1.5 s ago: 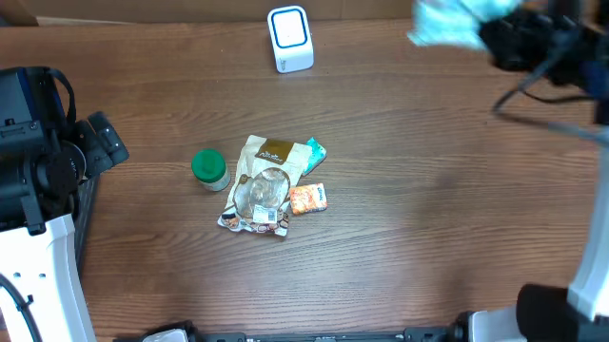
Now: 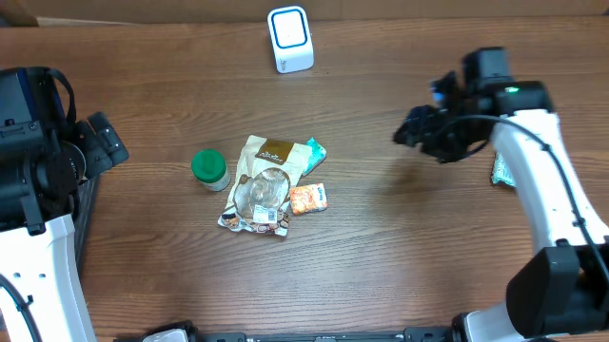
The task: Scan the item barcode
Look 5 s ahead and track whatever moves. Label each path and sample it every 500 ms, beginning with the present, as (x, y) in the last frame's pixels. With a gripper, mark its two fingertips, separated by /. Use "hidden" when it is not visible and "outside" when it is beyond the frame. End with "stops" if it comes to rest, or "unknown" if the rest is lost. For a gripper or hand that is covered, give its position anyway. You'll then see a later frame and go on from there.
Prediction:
orange tissue pack: (307, 199) (315, 205) (323, 211) (330, 217) (330, 217) (330, 217) (330, 217) (329, 217) (333, 203) (363, 144) (387, 125)
robot's right gripper: (395, 140)/(419, 149) (326, 182)/(347, 181) (308, 175)/(320, 170) (345, 207)/(351, 207) (354, 176)/(365, 175) (378, 179)/(394, 181) (344, 216)/(361, 221) (338, 220)/(352, 225) (337, 224)/(337, 224) (383, 149)/(383, 149) (399, 135)/(399, 135)

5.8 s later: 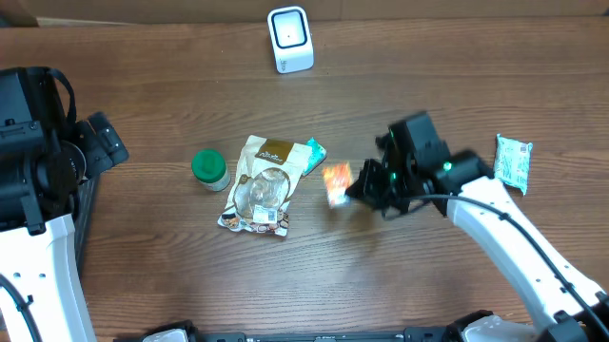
orange tissue pack: (338, 184) (321, 58) hidden hidden hidden (361, 83) (447, 138) (466, 171) (466, 177) hidden hidden
robot's right gripper: (349, 194)/(349, 194) (347, 33)/(347, 33) (313, 18)/(313, 18) (307, 30)/(308, 30) (306, 47)/(306, 47) (403, 113)/(403, 113) (471, 151)/(471, 151) (464, 167)/(478, 179) (385, 132)/(395, 136) (323, 150)/(331, 153) (320, 154)/(325, 156)

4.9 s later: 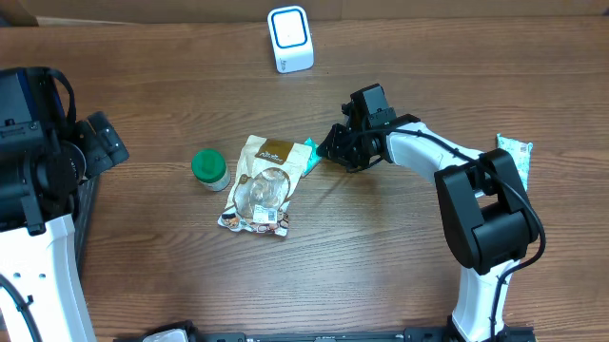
teal tissue pack: (307, 158) (329, 172) (336, 197) (330, 199) (324, 201) (321, 202) (325, 187) (357, 134) (348, 135) (338, 136) (328, 130)
robot's right gripper: (319, 153)/(327, 156) (346, 168)/(346, 168) (343, 184)/(343, 184) (320, 197)/(345, 172) (339, 192)/(354, 193) (330, 208)/(337, 208) (328, 195)/(328, 195) (375, 140)/(375, 140) (380, 117)/(380, 117) (326, 154)/(326, 154) (347, 103)/(347, 103)

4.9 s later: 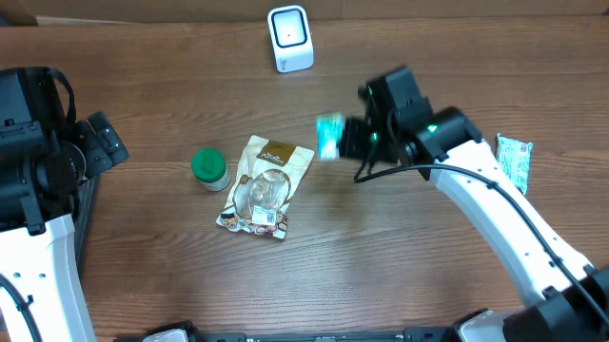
teal tissue pack: (331, 137) (315, 102) (298, 67) (282, 31) (299, 53) (340, 101) (398, 167) (422, 194) stops
robot's right gripper: (342, 139)/(342, 139) (326, 13)/(326, 13) (302, 46)/(302, 46) (296, 40)/(296, 40) (298, 55)/(299, 55) (403, 144)/(403, 144) (420, 191)/(443, 202) (353, 169)/(381, 179) (303, 187)/(329, 192) (294, 181)/(317, 182) (283, 173)/(304, 174)

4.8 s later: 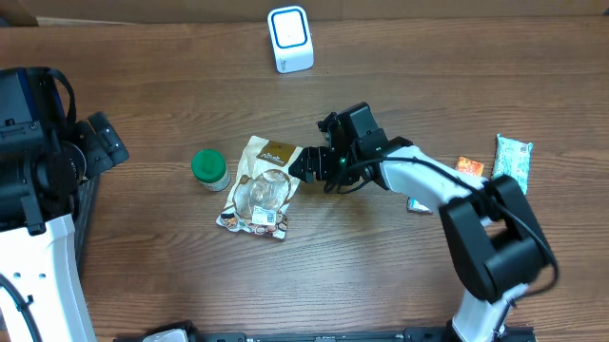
beige and brown snack pouch: (265, 187) (249, 190) (233, 193) (264, 192) (294, 191) (294, 191) (264, 224) (271, 216) (295, 178) (256, 190) (245, 203)
green-lidded jar: (210, 170) (198, 171) (187, 173) stops
robot's right gripper: (291, 172)/(317, 174) (264, 178)/(283, 178) (258, 193)/(258, 193) (317, 192)/(318, 192) (323, 211)/(350, 209) (322, 159)/(348, 150) (288, 189)/(304, 183) (308, 185)/(308, 185) (338, 171)/(338, 171) (293, 185)/(302, 188) (272, 191)/(289, 191)

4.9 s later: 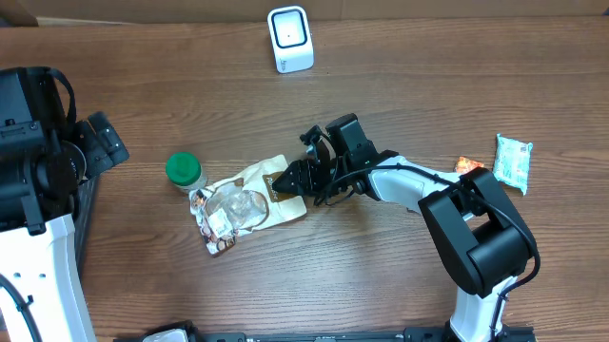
beige and brown snack pouch: (246, 202) (238, 208) (324, 177) (328, 177) (332, 177) (310, 180) (295, 175) (293, 163) (266, 163) (248, 163) (236, 165)
green-lidded jar: (187, 173) (187, 173) (187, 173) (187, 173) (187, 173) (187, 173) (187, 173) (187, 173) (187, 173) (180, 174) (169, 175)
robot's right gripper: (275, 188)/(291, 189) (286, 191)/(286, 191) (371, 160)/(371, 160) (370, 162)/(396, 167) (368, 165)/(390, 164) (329, 175)/(335, 176) (342, 159)/(342, 159) (324, 173)/(324, 173) (311, 161)/(311, 161) (273, 160)/(290, 166) (260, 168)/(276, 171)

